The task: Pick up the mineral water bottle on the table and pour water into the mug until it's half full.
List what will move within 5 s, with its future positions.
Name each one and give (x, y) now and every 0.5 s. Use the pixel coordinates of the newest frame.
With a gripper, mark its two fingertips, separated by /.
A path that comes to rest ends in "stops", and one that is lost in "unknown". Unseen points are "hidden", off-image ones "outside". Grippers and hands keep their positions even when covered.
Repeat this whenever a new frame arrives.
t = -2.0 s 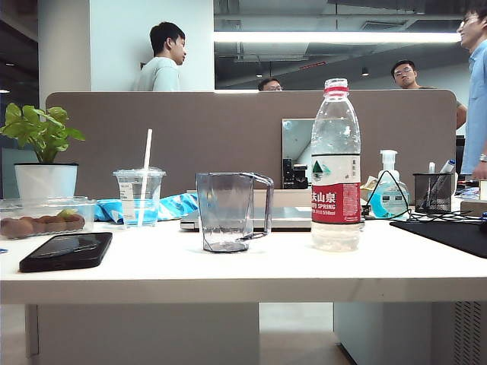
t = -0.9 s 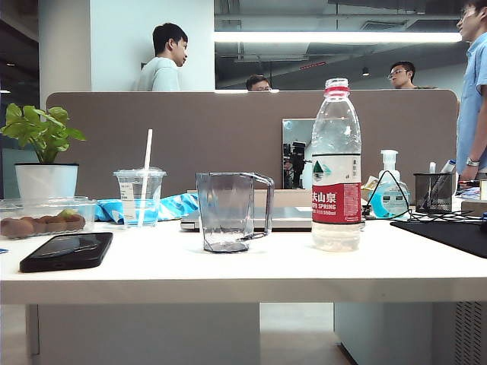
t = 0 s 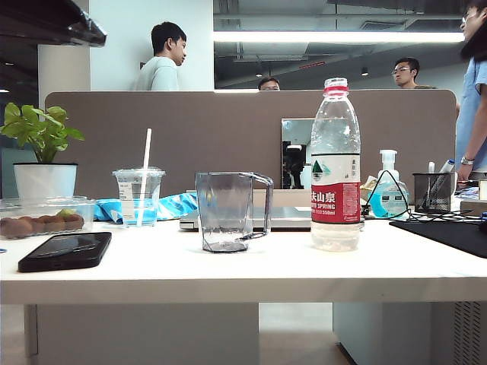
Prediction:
clear water bottle with red label: (336, 167) (336, 167) (336, 167) (336, 167) (336, 167) (332, 150) (317, 117) (319, 143) (318, 157) (319, 154) (318, 143)
robot's left gripper: (100, 38)/(100, 38) (73, 53)/(73, 53) stops
robot's right gripper: (466, 53)/(477, 56) (394, 101)/(431, 108) (347, 166)/(398, 169) (319, 180)/(364, 181) (305, 185)/(347, 188) (315, 184)/(341, 181) (319, 141)/(334, 122) (321, 182)/(327, 157) (327, 182)/(325, 155) (331, 177)/(325, 150) (330, 162)/(322, 134)

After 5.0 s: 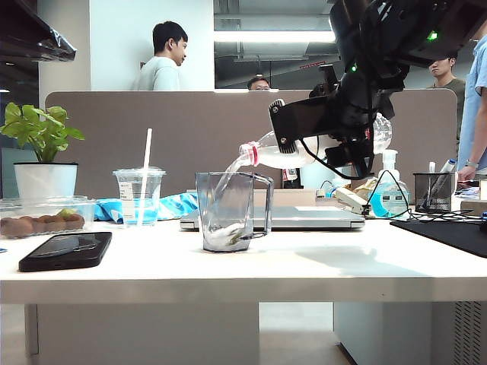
clear water bottle with red label: (318, 143) (319, 140) (319, 139) (318, 135) (318, 133) (331, 143) (325, 167) stops
robot's right gripper: (331, 162)/(322, 134) (332, 157)/(323, 130) (332, 156)/(323, 129) (329, 156)/(325, 128) (299, 152)/(319, 136) (306, 163)/(335, 164) (294, 184)/(335, 187) (301, 179)/(349, 178) (388, 150)/(416, 150) (456, 133)/(456, 133) outside

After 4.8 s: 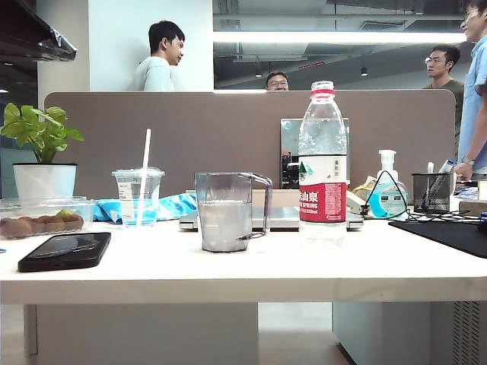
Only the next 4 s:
robot's left gripper: (70, 54)/(70, 54) (70, 54)/(70, 54) (70, 54)/(70, 54) (70, 54)/(70, 54) (13, 25)/(13, 25) outside outside outside outside

